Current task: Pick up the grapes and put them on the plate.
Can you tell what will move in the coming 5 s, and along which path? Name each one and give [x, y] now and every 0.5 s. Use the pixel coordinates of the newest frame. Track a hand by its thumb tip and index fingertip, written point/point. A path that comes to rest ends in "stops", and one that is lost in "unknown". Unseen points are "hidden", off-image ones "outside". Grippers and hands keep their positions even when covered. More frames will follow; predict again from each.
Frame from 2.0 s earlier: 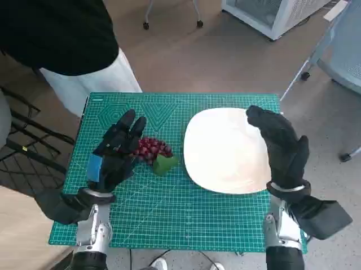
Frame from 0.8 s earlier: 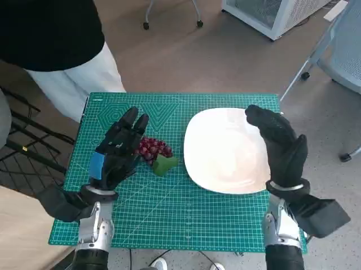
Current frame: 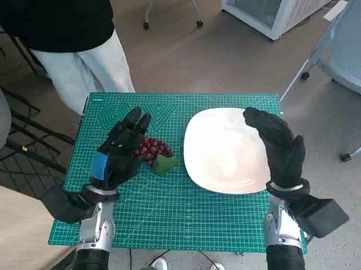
left black-gloved robot hand: [144, 157]/[148, 115] [149, 162]/[139, 104] [144, 171]/[143, 109] [147, 169]/[152, 113] [149, 166]/[160, 118] [152, 161]/[159, 121] [153, 158]/[159, 126] [153, 157]/[159, 129] [153, 155]/[160, 130] stops

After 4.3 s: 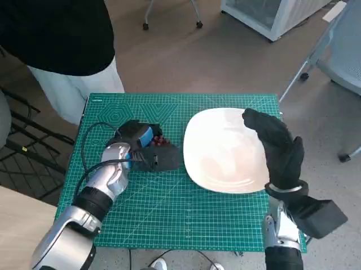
bunch of red grapes with green leaf: [148, 151] [148, 151] [148, 151] [147, 150] [146, 147] [145, 144] [149, 142] [161, 140] [188, 135] [214, 132] [232, 131]
left black-gloved robot hand: [153, 153]/[160, 130] [153, 153]/[159, 130] [153, 152]/[158, 130] [152, 152]/[157, 129] [152, 151]/[157, 124] [151, 150]/[157, 119] [155, 151]/[161, 116] [167, 149]/[173, 113] [193, 145]/[201, 106] [219, 141]/[230, 102] [236, 139]/[249, 101]
right black-gloved robot hand: [298, 138]/[246, 111] [298, 137]/[246, 111] [297, 136]/[246, 110] [297, 135]/[245, 110] [298, 135]/[246, 109] [298, 134]/[246, 108] [299, 135]/[247, 108] [304, 135]/[251, 108] [312, 138]/[258, 108] [323, 142]/[268, 109] [331, 146]/[276, 111]

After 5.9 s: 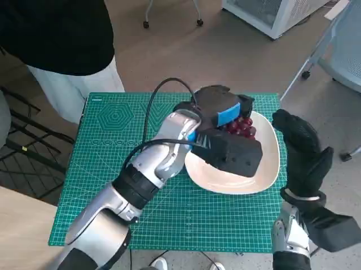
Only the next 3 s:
bunch of red grapes with green leaf: [232, 133] [220, 140] [210, 145] stops
left black-gloved robot hand: [236, 141]/[251, 102] [230, 140]/[255, 97] [217, 130]/[237, 81] [187, 120]/[186, 71] [156, 125]/[150, 85] [144, 132]/[142, 92] [143, 139]/[141, 98]
right black-gloved robot hand: [329, 148]/[277, 112] [325, 147]/[273, 112] [322, 144]/[271, 110] [319, 141]/[268, 107] [314, 138]/[261, 105] [310, 137]/[256, 105] [308, 136]/[254, 104]

